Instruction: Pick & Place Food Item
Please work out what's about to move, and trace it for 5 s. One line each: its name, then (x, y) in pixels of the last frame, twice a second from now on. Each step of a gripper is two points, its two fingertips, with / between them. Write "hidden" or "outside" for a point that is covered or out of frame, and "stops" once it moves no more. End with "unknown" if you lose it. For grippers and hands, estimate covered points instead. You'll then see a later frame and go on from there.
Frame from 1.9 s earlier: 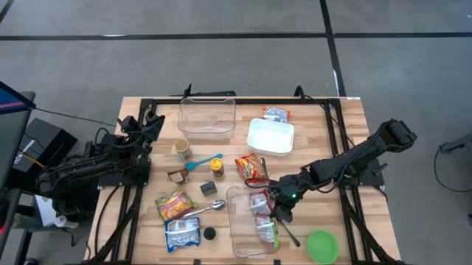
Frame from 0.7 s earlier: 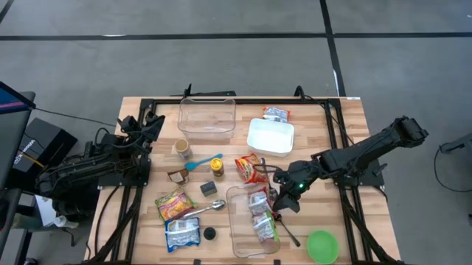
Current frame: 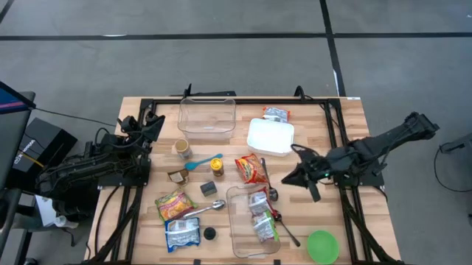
robot's left gripper: (166, 116)/(165, 119) (166, 116)/(165, 119) (166, 116)/(165, 119) (160, 116)/(158, 118) (161, 120)/(159, 122) (175, 138)/(175, 138) (174, 131)/(174, 131) (202, 141)/(202, 141) (187, 163)/(187, 163) (177, 172)/(177, 172) (176, 174)/(176, 176)
robot's right gripper: (282, 181)/(282, 181) (285, 163)/(285, 163) (278, 152)/(278, 152) (278, 143)/(278, 142) (278, 139)/(278, 139) (278, 137)/(278, 136) stops

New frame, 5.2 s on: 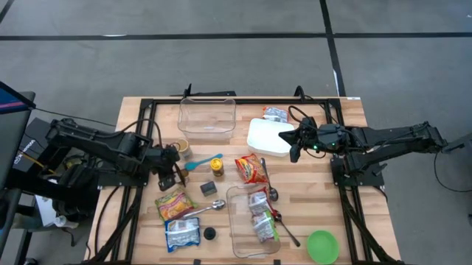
small brown box: (178, 176) (178, 176) (178, 176) (178, 176) (178, 176) (178, 176) (187, 168) (193, 142) (195, 126) (196, 119) (197, 113)
robot's left gripper: (174, 172)/(176, 177) (173, 164)/(175, 173) (173, 166)/(176, 175) (176, 168)/(178, 177) (176, 170)/(178, 174) (177, 172)/(177, 172) (182, 169)/(182, 169) (194, 145)/(194, 145) (190, 102)/(190, 102) (192, 97)/(192, 97) (200, 108)/(200, 108)

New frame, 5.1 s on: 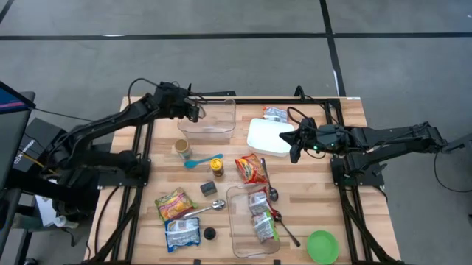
robot's left gripper: (199, 108)/(199, 108) (199, 111)/(199, 111) (193, 111)/(193, 111) (192, 112)/(192, 112) (192, 115)/(192, 115) (191, 114)/(194, 115) (189, 110)/(194, 111) (187, 105)/(191, 106) (194, 129)/(196, 131) (196, 145)/(196, 145) (195, 146)/(195, 146)

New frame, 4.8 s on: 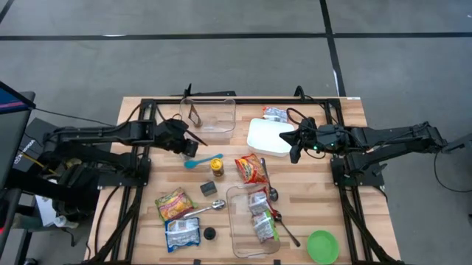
robot's left gripper: (197, 148)/(198, 148) (185, 143)/(185, 143) (182, 141)/(182, 141) (181, 140)/(181, 140) (184, 140)/(184, 140) (182, 144)/(182, 144) (179, 143)/(185, 146) (176, 137)/(189, 145) (177, 136)/(191, 144) (177, 141)/(191, 149) (178, 144)/(191, 151)

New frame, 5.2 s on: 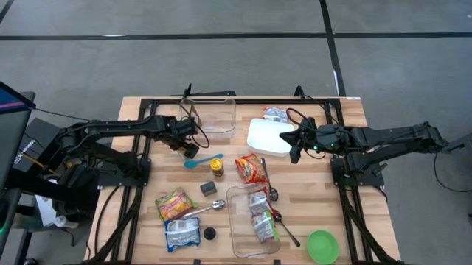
jar with tan lid: (183, 149) (183, 149) (183, 149) (191, 141) (198, 133) (206, 125) (217, 102) (219, 109) (214, 116) (211, 111) (211, 111)
robot's left gripper: (178, 144)/(191, 151) (179, 144)/(190, 150) (179, 144)/(190, 150) (179, 144)/(190, 150) (182, 139)/(191, 144) (196, 119)/(203, 124) (207, 99)/(213, 105) (209, 106)/(218, 110) (204, 112)/(214, 116) (201, 106)/(212, 110) (206, 108)/(217, 112)

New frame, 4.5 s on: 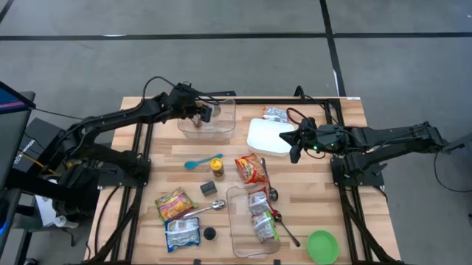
robot's left gripper: (201, 106)/(212, 110) (206, 108)/(217, 112) (202, 108)/(213, 112) (201, 106)/(211, 111) (198, 111)/(208, 117) (200, 110)/(209, 116) (200, 109)/(210, 116) (200, 107)/(212, 115) (200, 102)/(211, 109) (200, 91)/(210, 97) (211, 111)/(217, 120)

